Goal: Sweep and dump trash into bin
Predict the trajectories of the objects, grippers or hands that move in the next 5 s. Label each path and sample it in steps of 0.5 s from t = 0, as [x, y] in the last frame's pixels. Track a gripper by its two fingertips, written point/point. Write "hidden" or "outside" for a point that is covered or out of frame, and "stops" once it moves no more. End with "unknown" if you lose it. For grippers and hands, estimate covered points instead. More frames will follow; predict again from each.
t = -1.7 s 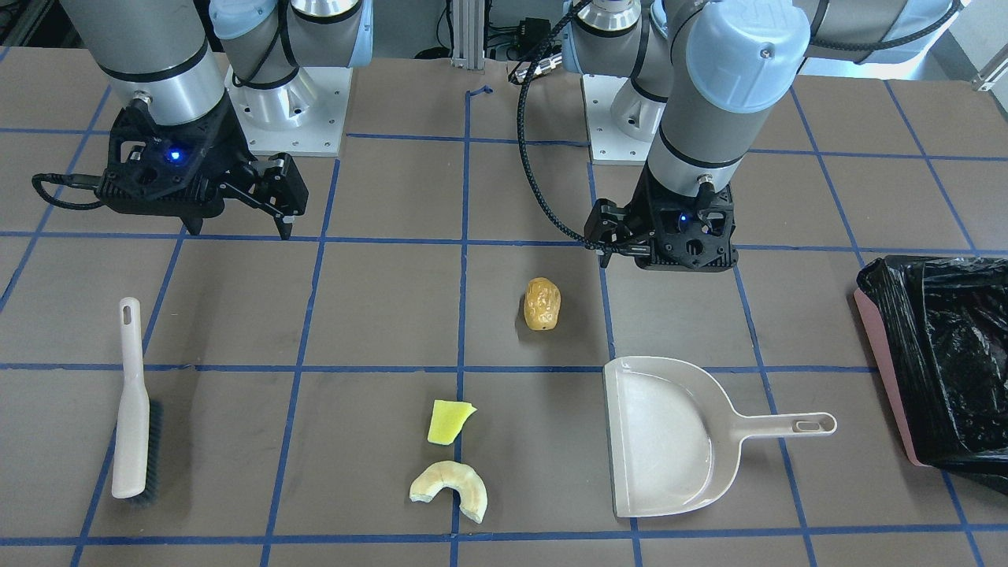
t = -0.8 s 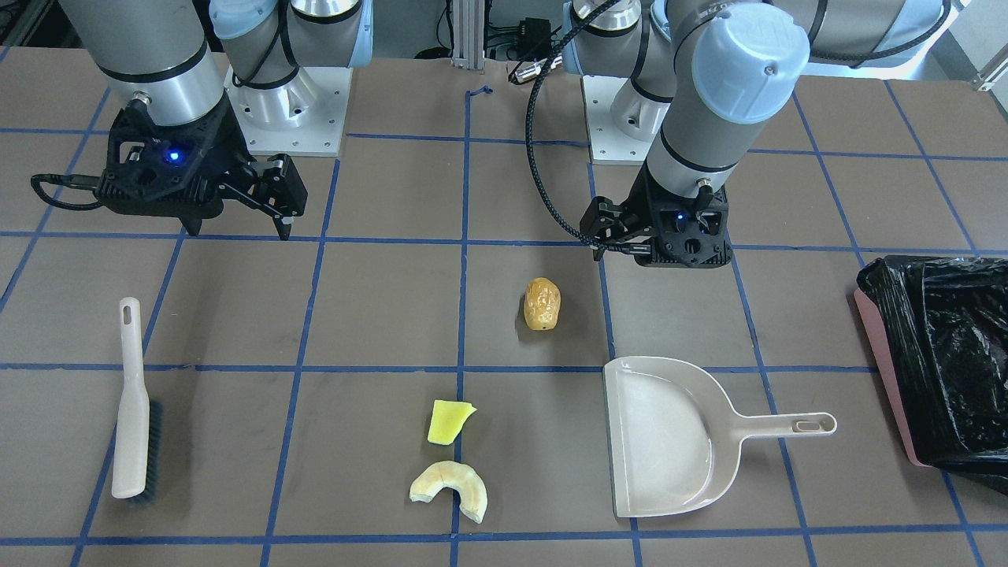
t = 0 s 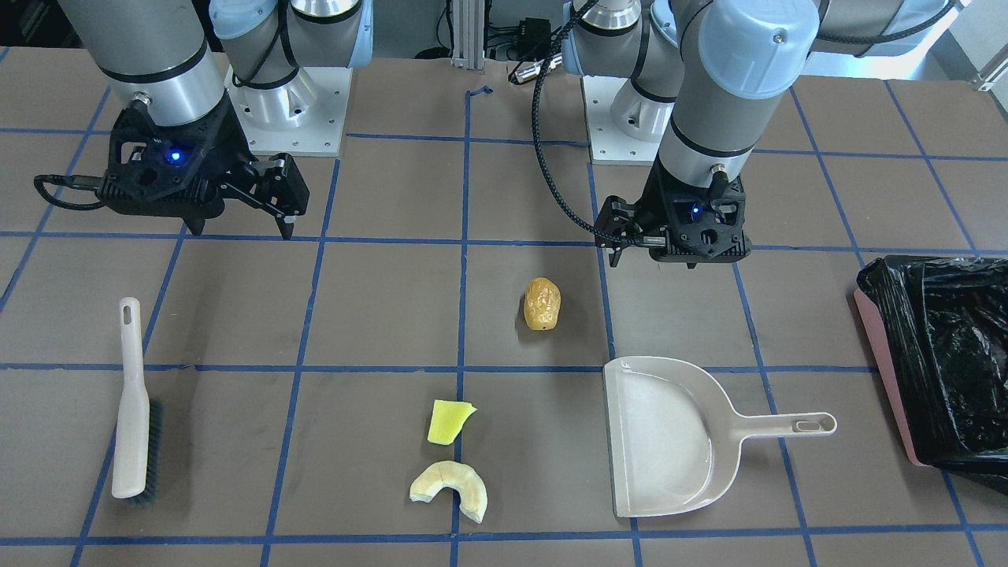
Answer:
robot's left gripper: [683, 263]/[613, 262] [699, 272]/[629, 272] [809, 279]/[747, 296] [847, 268]/[814, 306] [883, 273]/[876, 324] [874, 265]/[905, 323] [835, 289]/[859, 349] [843, 344]/[852, 408] [840, 400]/[857, 467] [819, 429]/[843, 494] [801, 403]/[816, 465]
robot's right gripper: [288, 235]/[206, 230] [286, 238]/[205, 234] [225, 258]/[141, 260] [155, 294]/[75, 302] [147, 314]/[72, 324] [162, 311]/[95, 319] [163, 327]/[99, 334] [168, 329]/[110, 337] [158, 330]/[119, 334] [151, 332]/[130, 334] [131, 339]/[112, 341]

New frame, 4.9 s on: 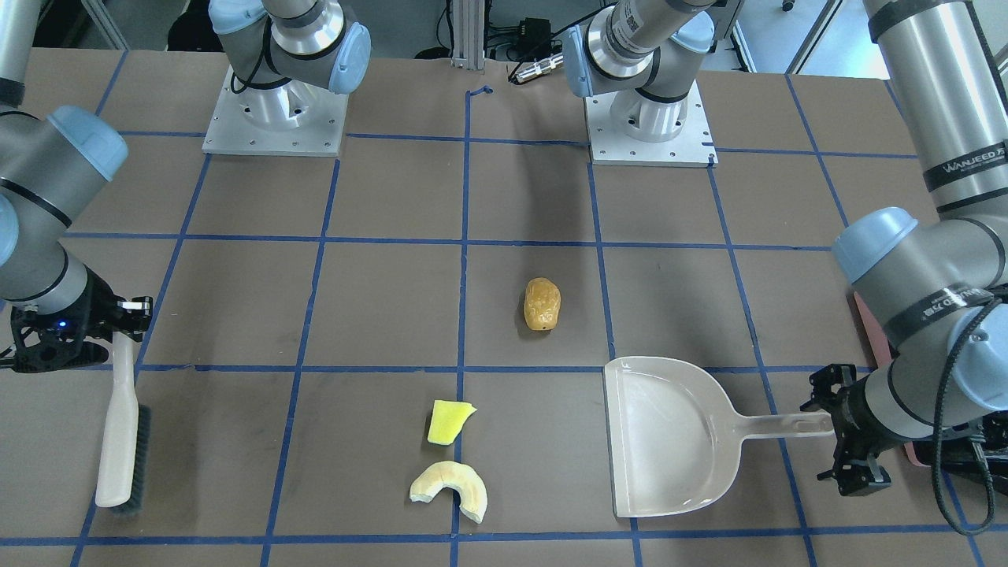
white hand brush: [121, 413] [146, 423] [172, 433] [194, 436] [214, 432] [234, 428] [264, 423] [307, 418] [350, 413] [377, 415] [380, 430]
beige dustpan: [696, 433] [696, 433] [696, 433] [691, 442] [681, 459] [670, 477] [654, 488] [630, 490] [606, 493] [583, 488] [563, 472]
robot's left gripper: [805, 413]/[822, 476] [791, 393]/[803, 453] [789, 398]/[801, 456] [783, 400]/[791, 444] [791, 420]/[797, 442] [785, 454]/[792, 478] [748, 465]/[753, 490] [720, 452]/[723, 477] [699, 463]/[703, 487] [684, 468]/[690, 493] [652, 444]/[657, 468]
robot's right gripper: [140, 336]/[120, 338] [138, 350]/[117, 352] [199, 347]/[179, 348] [215, 339]/[194, 340] [237, 334]/[217, 335] [263, 334]/[243, 334] [275, 334]/[256, 334] [328, 325]/[310, 324] [374, 318]/[357, 317] [404, 334]/[388, 332] [410, 348]/[394, 345]

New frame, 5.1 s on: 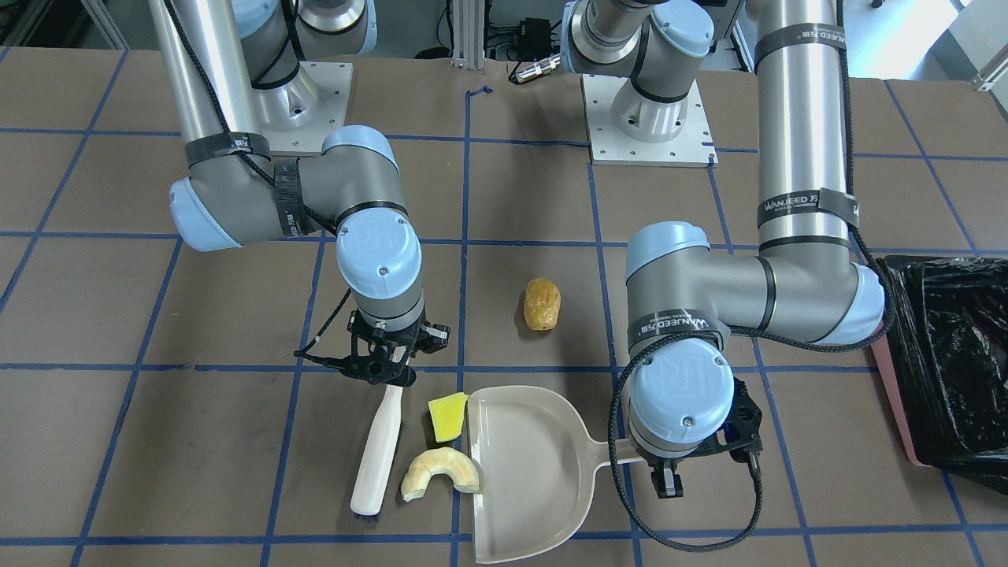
white hand brush: [381, 435] [424, 426] [457, 418] [470, 411] [445, 383] [417, 353] [418, 323] [430, 293] [444, 279] [462, 282] [481, 286]
beige dustpan: [558, 468] [558, 457] [549, 447] [523, 437] [523, 443] [525, 450] [567, 439] [623, 422] [669, 386] [696, 348] [699, 336]
yellow sponge piece: [447, 416] [464, 413] [481, 404] [497, 381] [493, 398] [488, 417] [527, 410] [583, 393] [629, 361] [657, 327] [661, 317]
pale curved melon slice: [439, 469] [469, 461] [492, 456] [503, 457] [505, 464] [507, 472] [549, 462] [608, 445] [653, 409] [681, 370] [689, 358]
robot's left gripper: [651, 438]/[655, 462] [660, 432]/[663, 456] [644, 423]/[647, 446] [619, 417]/[620, 441] [613, 431]/[615, 454] [620, 433]/[622, 457] [660, 434]/[665, 458] [735, 415]/[742, 439] [766, 369]/[772, 392] [786, 334]/[791, 354] [792, 305]/[798, 324]
robot's right gripper: [413, 350]/[397, 347] [451, 341]/[435, 338] [482, 335]/[467, 332] [497, 332]/[481, 329] [468, 305]/[452, 301] [436, 266]/[418, 262] [439, 239]/[422, 236] [457, 205]/[441, 201] [463, 206]/[448, 203] [479, 210]/[464, 208] [496, 219]/[481, 218]

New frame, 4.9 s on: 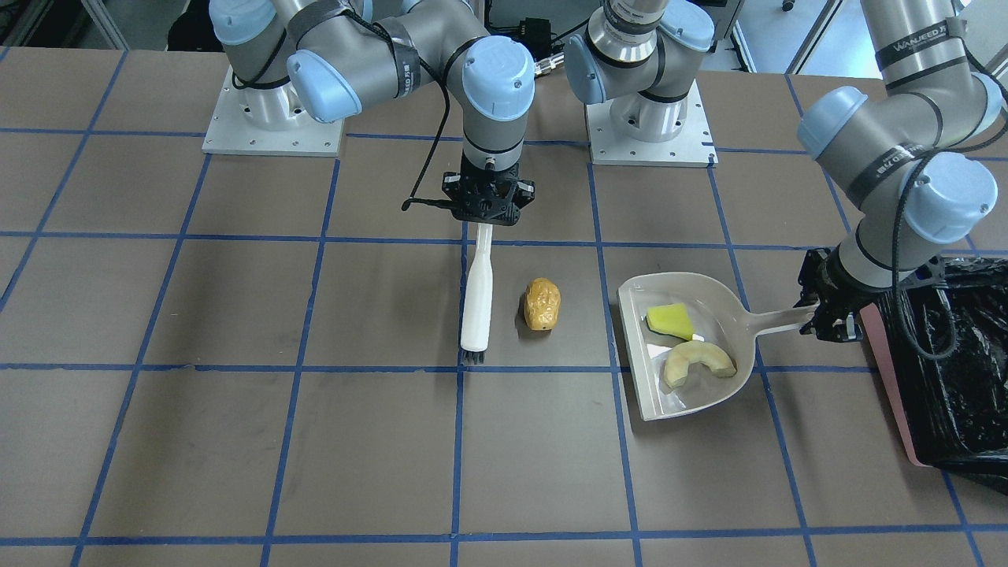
white hand brush: [479, 285] [489, 289] [499, 294] [518, 298] [540, 302] [526, 300] [504, 297] [460, 302] [370, 325] [281, 350] [194, 394]
beige dustpan: [709, 339] [674, 330] [639, 322] [612, 321] [587, 323] [575, 323] [565, 323] [580, 322] [642, 320] [709, 318] [818, 319]
brown potato: [542, 304] [542, 304] [542, 304] [553, 305] [568, 305] [556, 304] [539, 302] [547, 300] [608, 296] [672, 293] [774, 293]
yellow sponge piece: [669, 320] [637, 311] [604, 303] [596, 309] [595, 320] [584, 321] [571, 321] [583, 320] [646, 318] [714, 315] [819, 313]
pale curved melon slice: [698, 361] [664, 351] [630, 341] [603, 342] [579, 347] [563, 349] [549, 349] [561, 349] [626, 349] [695, 348] [805, 348]
robot's left gripper: [795, 313]/[802, 332] [758, 294]/[764, 313] [719, 291]/[724, 310] [704, 292]/[708, 311] [672, 302]/[675, 320] [654, 319]/[656, 338] [645, 323]/[647, 342] [649, 316]/[651, 336] [691, 318]/[693, 339] [802, 309]/[807, 330] [899, 302]/[907, 324]
robot's right gripper: [492, 217]/[477, 215] [498, 223]/[483, 221] [511, 225]/[496, 222] [547, 231]/[533, 230] [563, 233]/[549, 231] [536, 226]/[521, 224] [517, 220]/[501, 218] [484, 217]/[467, 216] [415, 225]/[397, 224] [311, 262]/[292, 259] [230, 301]/[210, 300]

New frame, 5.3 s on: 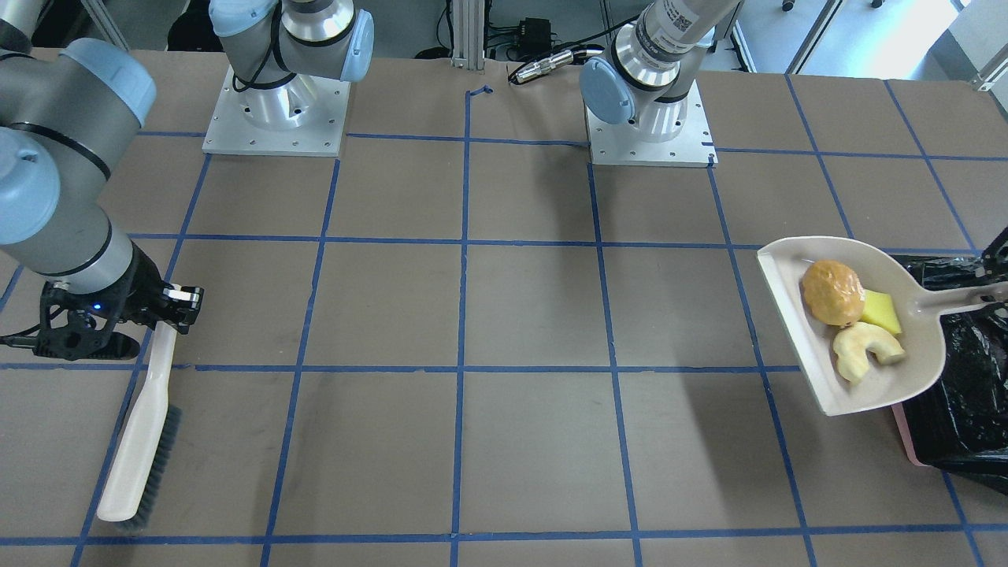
white hand brush: [145, 419] [137, 418] [130, 418] [125, 416] [124, 413] [123, 409] stops
beige dustpan: [879, 320] [930, 320] [982, 320] [1006, 320] hidden hidden hidden hidden hidden hidden hidden
brown potato: [832, 293] [896, 293] [960, 293] [992, 293] hidden hidden [943, 335] [939, 330] [932, 320] [924, 310] [923, 309]
pale curved melon slice: [866, 348] hidden hidden hidden hidden hidden hidden hidden hidden [975, 376] [975, 376]
robot's left gripper: [955, 294]/[965, 316] outside outside outside outside outside outside outside outside outside outside
robot's right gripper: [191, 325]/[171, 324] [164, 336]/[145, 335] [154, 342]/[136, 342] [162, 335]/[144, 334] [154, 334]/[135, 333] [155, 334]/[137, 333] [157, 335]/[139, 335] [160, 336]/[133, 335] [166, 336]/[124, 334] [155, 345]/[102, 341] [144, 332]/[70, 327]

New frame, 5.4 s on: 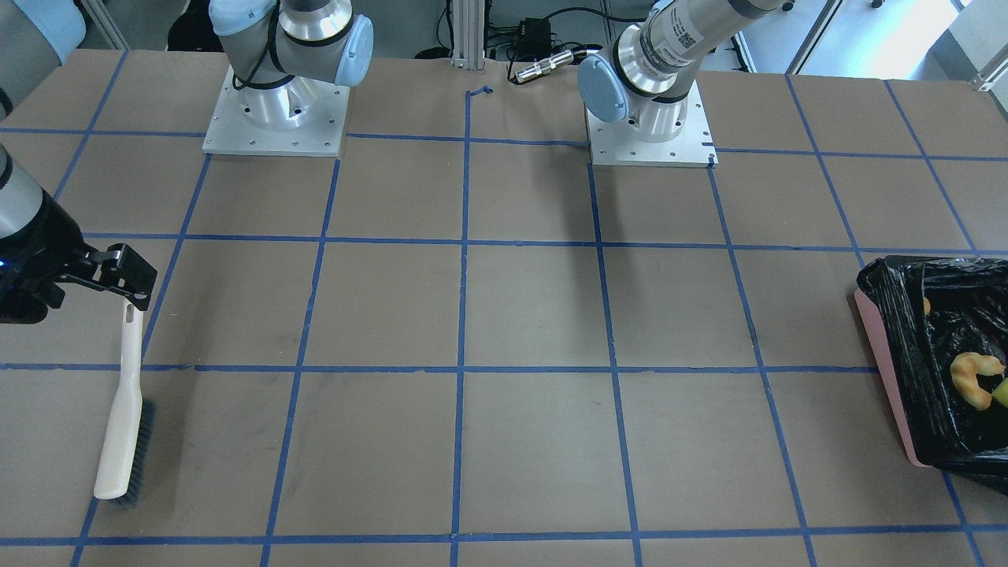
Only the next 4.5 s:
beige dustpan: hidden hidden hidden [976, 433] [905, 455] [833, 477] [767, 474] [735, 466] [723, 461] [711, 456]
robot's left gripper: outside outside outside outside outside [947, 455]/[960, 482] [873, 456]/[882, 482] [822, 451]/[827, 476] [807, 447]/[811, 471] [802, 442]/[806, 466]
robot's right gripper: [145, 305]/[65, 302] [208, 279]/[126, 279] [267, 261]/[186, 258] [282, 251]/[203, 248] stops

